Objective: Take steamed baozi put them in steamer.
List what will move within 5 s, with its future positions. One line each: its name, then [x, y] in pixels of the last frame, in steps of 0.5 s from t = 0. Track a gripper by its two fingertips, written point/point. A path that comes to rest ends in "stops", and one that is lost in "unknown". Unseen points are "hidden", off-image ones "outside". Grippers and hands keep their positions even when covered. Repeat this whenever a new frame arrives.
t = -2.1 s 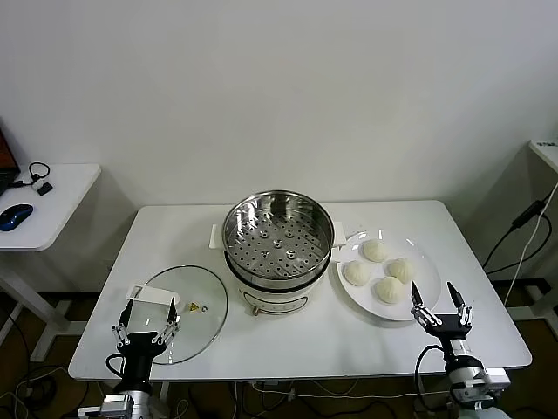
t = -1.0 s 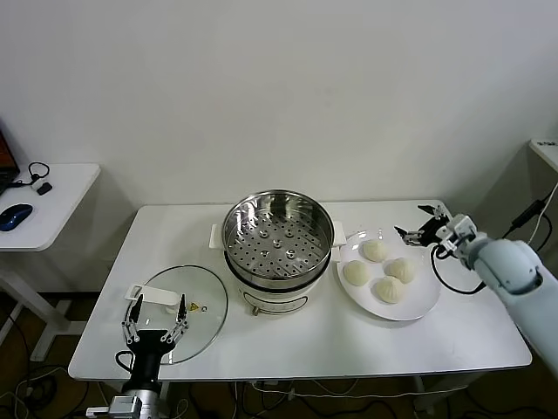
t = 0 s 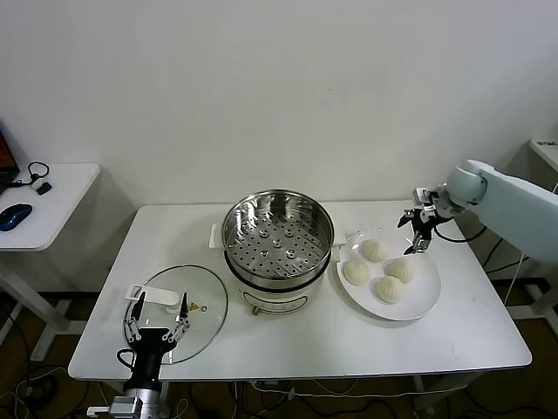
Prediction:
white baozi: [375, 250] [375, 250] [375, 250] [375, 250] [374, 249] [375, 245] [382, 228] [360, 196] [313, 202] [283, 207] [278, 211]
robot's right gripper: [398, 223]/[404, 249] [388, 222]/[395, 248] [377, 230]/[384, 254] [373, 235]/[379, 259] [373, 237]/[379, 260] [375, 237]/[380, 256] [378, 211]/[387, 231] [346, 182]/[364, 201] [289, 191]/[313, 203] [268, 200]/[291, 208] [263, 208]/[284, 217]

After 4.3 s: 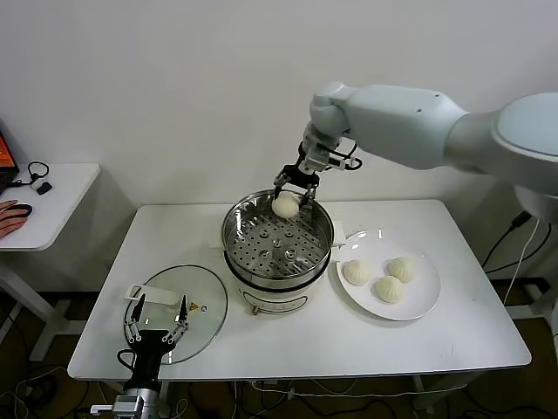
white baozi: [285, 205] [280, 209] [275, 213] [269, 217] stops
robot's right gripper: [271, 197]/[295, 206] [265, 205]/[287, 214] [259, 208]/[282, 217] [261, 200]/[289, 213] [281, 195]/[311, 213] [341, 197]/[360, 224] [364, 229]/[374, 257] [365, 249]/[372, 276] [358, 254]/[363, 281] stops

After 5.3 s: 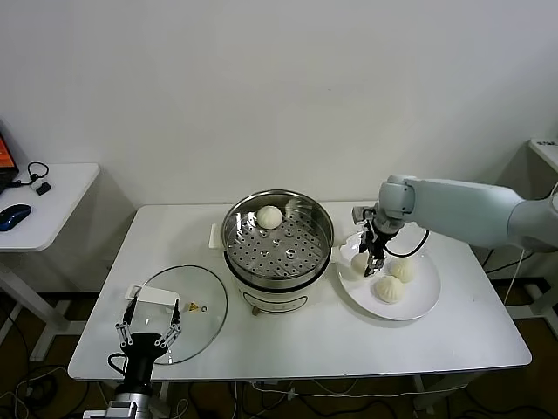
white baozi: [364, 264] [335, 247] [307, 231] [279, 215] [258, 230] [250, 239] stops
robot's right gripper: [361, 251]/[366, 272] [360, 219]/[367, 241] [320, 192]/[325, 215] [274, 203]/[278, 226] [251, 220]/[254, 241] [245, 228]/[248, 250] [251, 213]/[255, 240] [303, 196]/[312, 223] [370, 211]/[385, 238] [388, 243]/[406, 269] [392, 265]/[407, 291]

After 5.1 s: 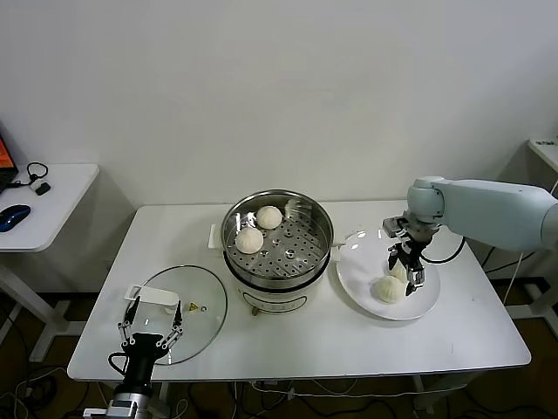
white baozi: [390, 289] [390, 289] [390, 289] [388, 277] [386, 266] [360, 248] [327, 227] [294, 244] [278, 260] stops
robot's right gripper: [390, 267]/[405, 293] [384, 273]/[397, 299] [384, 274]/[397, 298] [384, 273]/[395, 294] [380, 257]/[394, 279] [370, 215]/[389, 237] [319, 206]/[346, 221] [281, 235]/[309, 244] [265, 252]/[292, 259] [258, 254]/[290, 263] [271, 237]/[303, 248]

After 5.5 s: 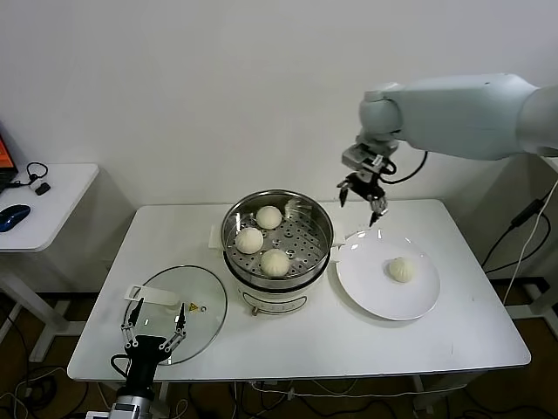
white baozi: [401, 270] [401, 270] [401, 270] [401, 270] [401, 270] [401, 270] [400, 265] [386, 235] [366, 209] [333, 211] [308, 223]
robot's right gripper: [338, 204]/[365, 225] [393, 215]/[412, 240] [406, 235]/[421, 261] [403, 247]/[416, 272] [399, 253]/[411, 278] [398, 256]/[409, 281] [398, 257]/[406, 275] [392, 234]/[401, 252] [368, 199]/[377, 220] [327, 196]/[335, 219] [308, 210]/[315, 232]

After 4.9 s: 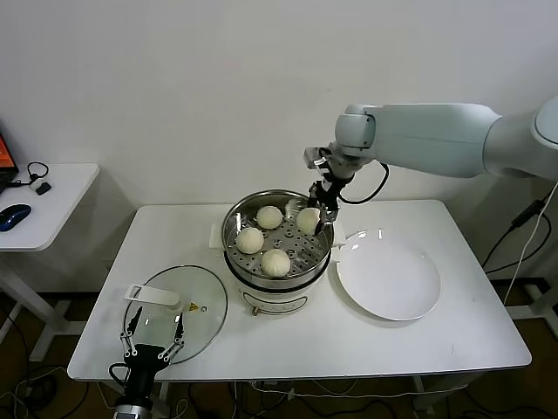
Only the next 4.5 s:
white baozi: [310, 221] [303, 230] [303, 236] stops
robot's right gripper: [309, 208]/[316, 230] [302, 217]/[308, 238] [301, 224]/[308, 245] [299, 218]/[307, 244] [306, 201]/[313, 229] [312, 165]/[303, 195] [343, 152]/[318, 176] [369, 182]/[336, 196] [396, 276]/[360, 283] [400, 319]/[364, 325]

